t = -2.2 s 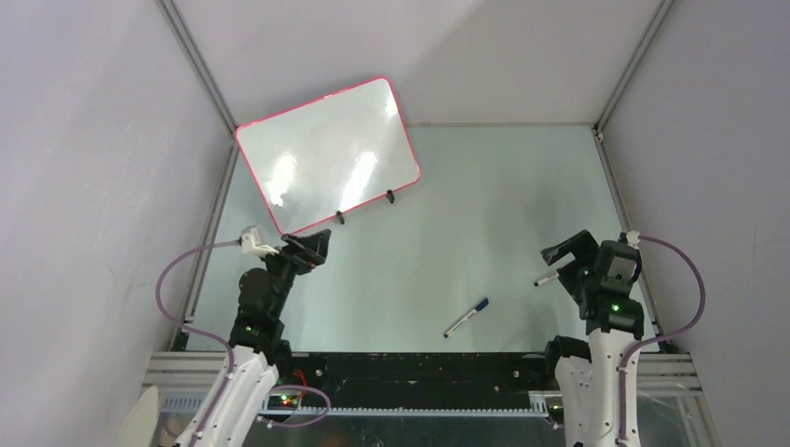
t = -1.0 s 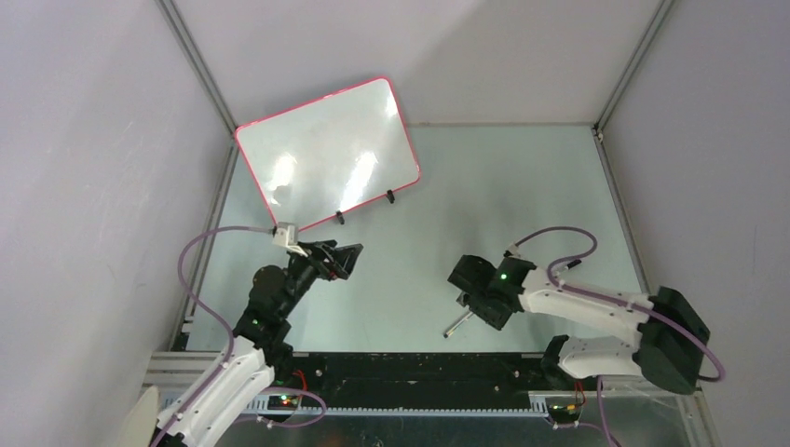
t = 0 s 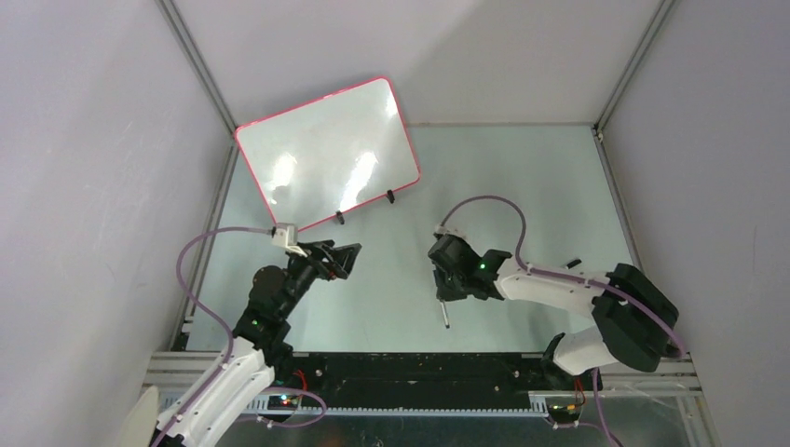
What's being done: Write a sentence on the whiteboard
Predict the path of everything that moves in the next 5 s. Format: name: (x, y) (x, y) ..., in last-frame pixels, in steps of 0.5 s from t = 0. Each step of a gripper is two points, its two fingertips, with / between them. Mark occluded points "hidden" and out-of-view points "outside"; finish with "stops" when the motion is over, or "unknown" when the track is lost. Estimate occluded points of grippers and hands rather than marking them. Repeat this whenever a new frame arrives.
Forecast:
white marker with blue tip: (441, 301) (436, 280) (418, 271) (407, 269) (403, 270) (401, 267) (399, 258) (393, 246) (386, 236) stops
blue marker cap: hidden (422, 261) (405, 250) (395, 249) (392, 250) (390, 248) (385, 240) (376, 230) (366, 221) stops
robot's left gripper: (334, 241)/(358, 244) (339, 246)/(363, 248) (377, 242)/(389, 241) (392, 246)/(399, 245) (393, 245)/(398, 244) (394, 245)/(394, 245) (392, 237)/(392, 237) (376, 214)/(376, 214) (364, 210)/(364, 210) stops
robot's right gripper: (441, 294)/(441, 294) (433, 273)/(434, 272) (413, 262)/(413, 262) (399, 263)/(400, 262) (396, 264)/(397, 263) (396, 265)/(397, 264) (394, 266)/(414, 250) (395, 254)/(408, 244) (393, 240)/(400, 233) (390, 235)/(395, 231) (389, 236)/(393, 232)

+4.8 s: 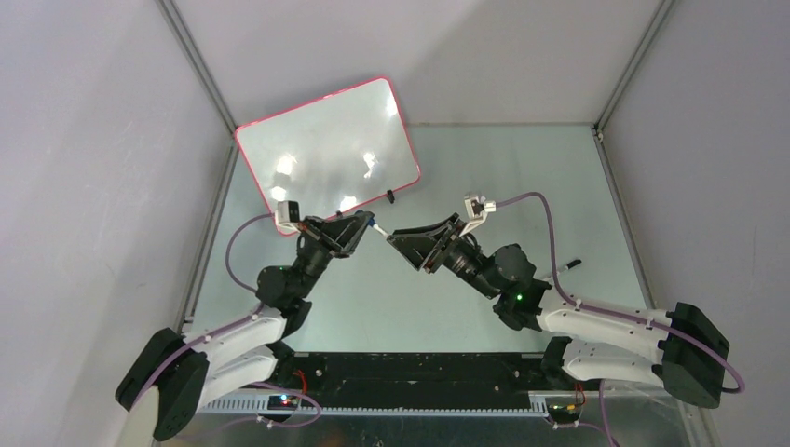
white marker with blue tip: (388, 236) (388, 236) (391, 238) (418, 255) (491, 243) (516, 248) (522, 256) (518, 258) (508, 257) (492, 235) (475, 226)
blue marker cap: (369, 221) (369, 221) (371, 223) (350, 207) (382, 216) hidden hidden (462, 282) (468, 282) stops
robot's left gripper: (370, 212)/(370, 212) (369, 211)/(369, 211) (371, 213)/(371, 213) (346, 198)/(346, 198) (381, 209)/(381, 209) (455, 239)/(455, 239) (461, 271)/(461, 271) (442, 270)/(471, 277) (370, 238)/(403, 242) (317, 231)/(347, 228) (262, 219)/(293, 208)
robot's right gripper: (389, 235)/(393, 231) (389, 236)/(391, 235) (394, 237)/(396, 236) (424, 257)/(426, 257) (493, 245)/(495, 245) (518, 246)/(521, 246) (523, 257)/(526, 257) (522, 258)/(525, 258) (513, 258)/(516, 258) (489, 235)/(492, 235) (475, 222)/(477, 222)

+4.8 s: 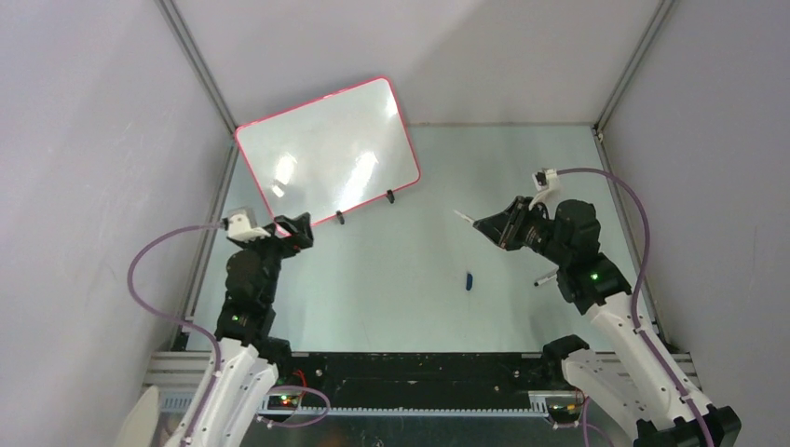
red-framed whiteboard: (330, 154) (330, 154) (330, 154) (330, 154) (330, 154) (330, 154) (330, 154) (335, 153) (351, 157) (375, 169) (395, 188)
white marker with blue tip: (476, 225) (472, 228) (458, 238) (446, 250) (445, 252) (443, 254) (441, 255) (439, 256) (440, 257) (444, 261) (453, 263)
robot's left gripper: (275, 224)/(306, 214) (244, 210)/(274, 197) (235, 195)/(256, 181) (234, 180)/(244, 169) (236, 177)/(247, 166) (252, 171)/(259, 163) (267, 162)/(269, 160) (273, 158)/(273, 158) (290, 165)/(290, 165) (319, 180)/(319, 180) (339, 204)/(339, 204)
robot's right gripper: (476, 222)/(479, 222) (475, 225)/(477, 224) (461, 238)/(463, 237) (448, 249)/(450, 248) (448, 251)/(449, 250) (446, 253)/(448, 252) (445, 255)/(446, 254) (444, 255)/(445, 254) (445, 256)/(446, 255) (450, 260)/(451, 259) (460, 265)/(461, 264)

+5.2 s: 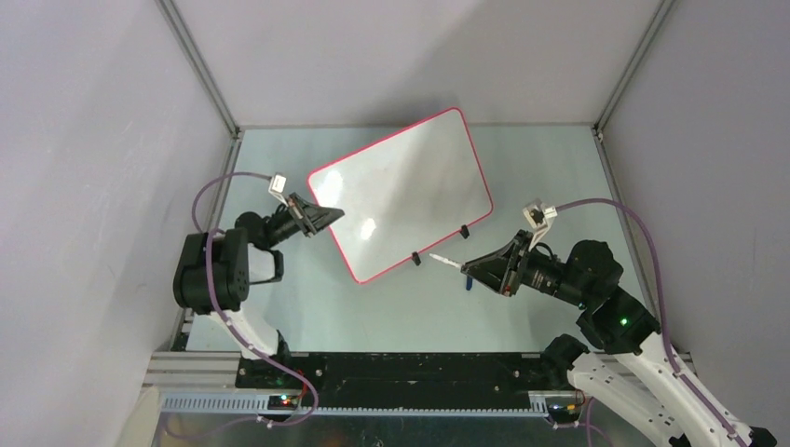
white marker with blue tip: (456, 264) (459, 262) (469, 256) (479, 250) (490, 236) (485, 211) (487, 174) (481, 124) (475, 85) (456, 102) (428, 146)
robot's left gripper: (343, 211)/(343, 211) (340, 210)/(348, 216) (303, 199)/(326, 202) (261, 223)/(286, 208) (237, 209)/(260, 184) (239, 200)/(263, 177) (254, 201)/(276, 180) (268, 194)/(291, 176) (277, 199)/(299, 186) (285, 196)/(306, 184) (298, 190)/(320, 182)
robot's right gripper: (462, 266)/(463, 264) (465, 263)/(466, 261) (471, 256)/(473, 255) (481, 252)/(484, 251) (492, 238)/(495, 237) (484, 189)/(487, 189) (490, 189)/(492, 190) (485, 139)/(487, 140) (486, 74)/(488, 75) (451, 114)/(454, 114) (425, 145)/(428, 144)

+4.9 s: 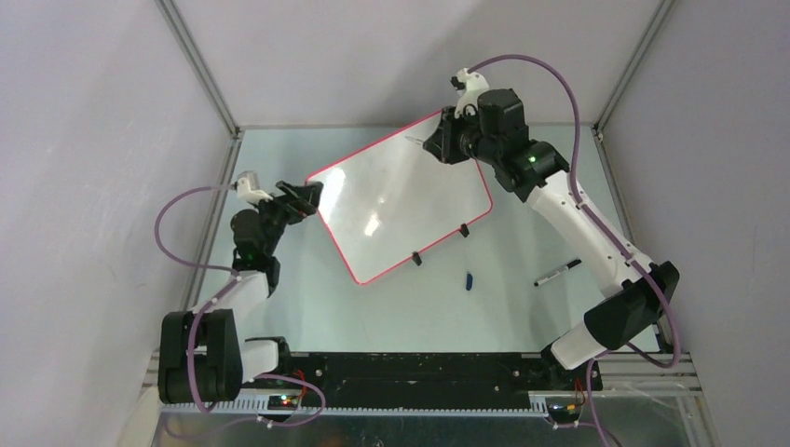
white marker with blue tip: (430, 146) (417, 151) (388, 163) (379, 169) (370, 175) (361, 180) (360, 180) (362, 185) (365, 191) (365, 179) (369, 180)
robot's left gripper: (298, 193)/(319, 184) (313, 172)/(332, 172) (310, 176)/(326, 176) (320, 182)/(328, 183) (324, 179)/(328, 180) (320, 173)/(323, 173) (321, 173)/(321, 173) (323, 174)/(323, 174) (324, 174)/(324, 174) stops
robot's right gripper: (427, 144)/(430, 143) (417, 150)/(419, 149) (389, 163)/(391, 162) (380, 168)/(382, 167) (370, 175)/(373, 173) (362, 179)/(364, 177) (354, 180)/(357, 178) (350, 186)/(352, 184) (358, 198)/(360, 196) (363, 180)/(366, 178) (368, 183)/(371, 181)

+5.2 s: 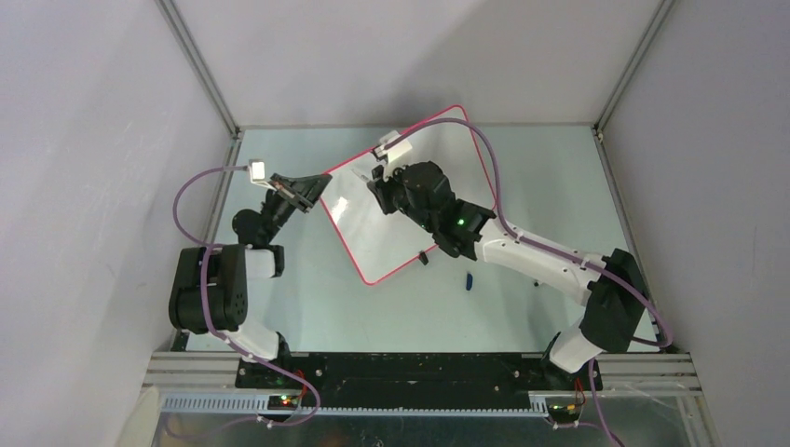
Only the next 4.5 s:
white marker with blue tip: (370, 180) (373, 179) (368, 183) (365, 189) (361, 195) (356, 200) (354, 198) (351, 191) stops
robot's right gripper: (370, 183)/(373, 181) (374, 179)/(377, 177) (369, 183)/(371, 181) (364, 191)/(367, 189) (359, 198)/(362, 196) (353, 202)/(355, 200) (351, 201)/(353, 199) stops

